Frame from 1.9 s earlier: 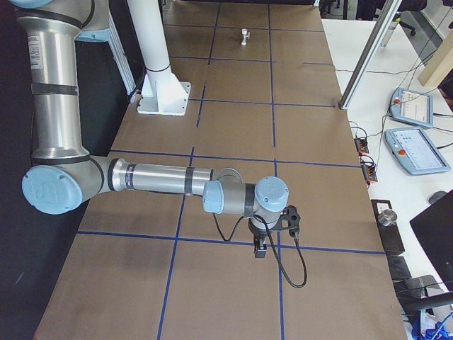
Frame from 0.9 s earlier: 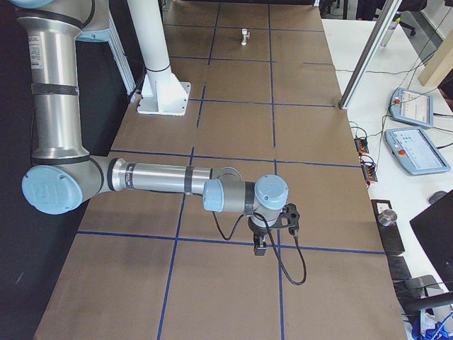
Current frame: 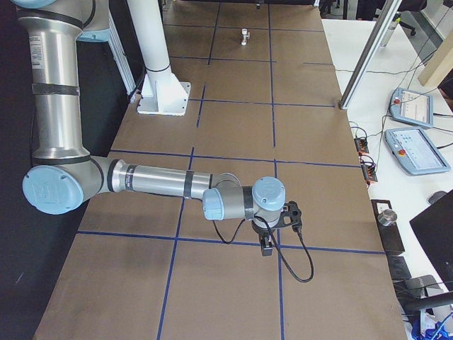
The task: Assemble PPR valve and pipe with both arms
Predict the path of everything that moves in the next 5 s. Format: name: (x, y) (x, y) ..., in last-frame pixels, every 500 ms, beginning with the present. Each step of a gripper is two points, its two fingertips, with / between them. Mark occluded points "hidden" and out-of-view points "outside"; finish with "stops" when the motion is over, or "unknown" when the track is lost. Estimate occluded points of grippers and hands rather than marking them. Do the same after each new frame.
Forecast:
white PPR valve: (245, 37) (245, 37) (245, 37) (245, 37) (245, 37) (246, 36) (246, 36) (246, 47) (245, 62) (244, 74) (243, 85)
robot's left gripper: (262, 5)/(258, 10) (253, 19)/(252, 25) (248, 26)/(247, 32) (245, 29)/(244, 35) (244, 30)/(243, 36) (244, 33)/(243, 36) (245, 32)/(244, 34) (250, 35)/(250, 37) (249, 48)/(250, 51) (242, 73)/(244, 76) (239, 87)/(242, 91)

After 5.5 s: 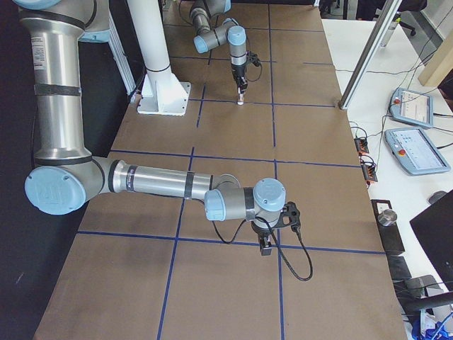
robot's left gripper: (239, 90)/(241, 94) (239, 90)/(242, 94) (239, 83)/(243, 92) (244, 64)/(245, 73) (257, 41)/(254, 49) (266, 12)/(261, 18) outside/(258, 2) stops
robot's right gripper: (258, 224)/(263, 249) (259, 224)/(263, 249) (259, 224)/(264, 248) (262, 218)/(267, 241) (266, 213)/(272, 236) (270, 205)/(276, 228) (272, 185)/(277, 206) (258, 173)/(260, 192) (243, 176)/(244, 195) (237, 179)/(239, 198) (238, 182)/(239, 198)

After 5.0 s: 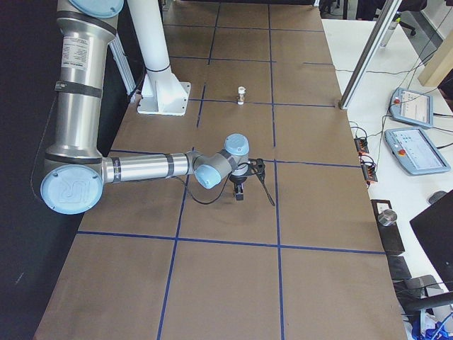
small metal pipe fitting: (237, 192) (244, 179) (252, 165) (259, 152) (260, 120) (255, 99) (245, 88) (241, 83) stops
robot's right gripper: (238, 182)/(239, 198) (238, 188)/(238, 193) (238, 181)/(239, 187) (257, 153)/(258, 158) (265, 116)/(264, 120) (258, 91)/(255, 95) (244, 82)/(242, 85) (241, 78)/(238, 81) (243, 81)/(240, 84) stops

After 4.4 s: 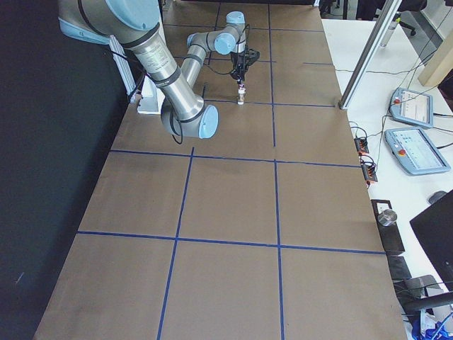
robot's right gripper: (242, 82)/(239, 84) (241, 82)/(238, 85) (241, 83)/(239, 85) (243, 82)/(240, 84) (243, 81)/(240, 84) (243, 82)/(241, 85) (243, 83)/(240, 85) (243, 83)/(240, 86) (244, 85)/(241, 88) (244, 83)/(239, 88) (255, 81)/(249, 91)

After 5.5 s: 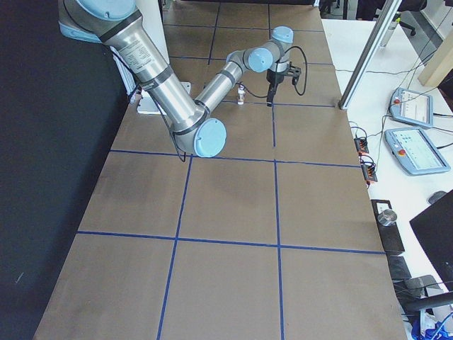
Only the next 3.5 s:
robot's right gripper: (277, 100)/(274, 112) (285, 145)/(289, 161) (268, 191)/(273, 212) (247, 214)/(249, 238) (241, 212)/(243, 236) stops

